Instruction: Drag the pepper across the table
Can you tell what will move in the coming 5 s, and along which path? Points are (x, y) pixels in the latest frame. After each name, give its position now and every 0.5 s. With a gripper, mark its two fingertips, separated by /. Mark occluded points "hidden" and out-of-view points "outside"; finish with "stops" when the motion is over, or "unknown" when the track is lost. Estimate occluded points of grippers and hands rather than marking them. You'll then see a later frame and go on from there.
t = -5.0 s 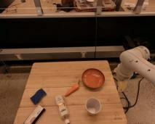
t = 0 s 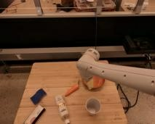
robot gripper: (90, 90)/(82, 81) (89, 90)/(81, 81) (88, 90)/(79, 81) (87, 90)/(77, 81) (86, 90)/(76, 81) (85, 91)/(74, 82) (84, 91)/(73, 82) (84, 91)/(71, 82) (83, 91)/(69, 82) (82, 91)/(68, 82) (81, 92)/(66, 83)

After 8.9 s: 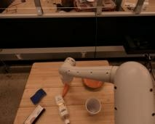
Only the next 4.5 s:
orange carrot-shaped pepper: (66, 89) (65, 89) (65, 89) (65, 89) (66, 88) (67, 88) (66, 87) (64, 84) stops
robot gripper: (70, 86)/(64, 84) (69, 87)/(63, 84) (68, 87)/(62, 85) (69, 86)/(63, 84) (70, 86)/(64, 84) (70, 85)/(65, 83) (70, 84)/(64, 83) (68, 82)/(62, 80) stops

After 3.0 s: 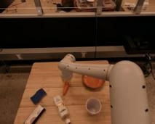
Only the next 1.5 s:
orange carrot-shaped pepper: (66, 87) (64, 84) stops
robot gripper: (70, 84)/(64, 83) (68, 82)/(62, 80) stops

